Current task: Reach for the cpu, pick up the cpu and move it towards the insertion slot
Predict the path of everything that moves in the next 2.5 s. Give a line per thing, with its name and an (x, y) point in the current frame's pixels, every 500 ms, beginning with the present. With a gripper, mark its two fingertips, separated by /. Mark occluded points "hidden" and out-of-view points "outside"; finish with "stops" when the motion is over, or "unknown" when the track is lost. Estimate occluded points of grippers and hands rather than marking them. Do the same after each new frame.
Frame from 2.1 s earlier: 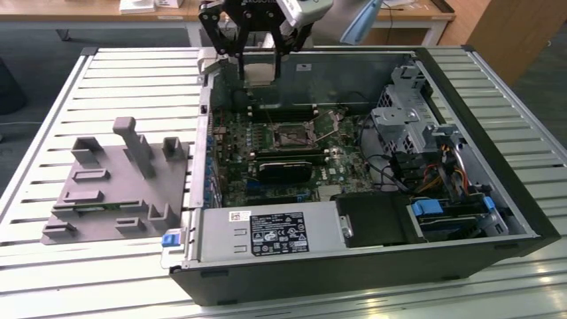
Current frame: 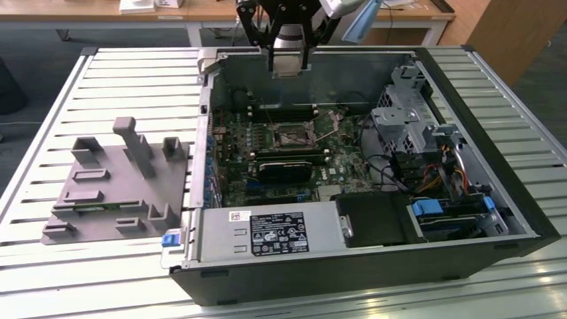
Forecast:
silver square CPU: (287, 65) (291, 64) (296, 63) (300, 62) (304, 61) (306, 60)
gripper: (301, 66)/(273, 67) (306, 64)/(278, 65) (310, 63)/(283, 64) (314, 63)/(287, 64) (317, 62)/(290, 63) (319, 62)/(292, 63)

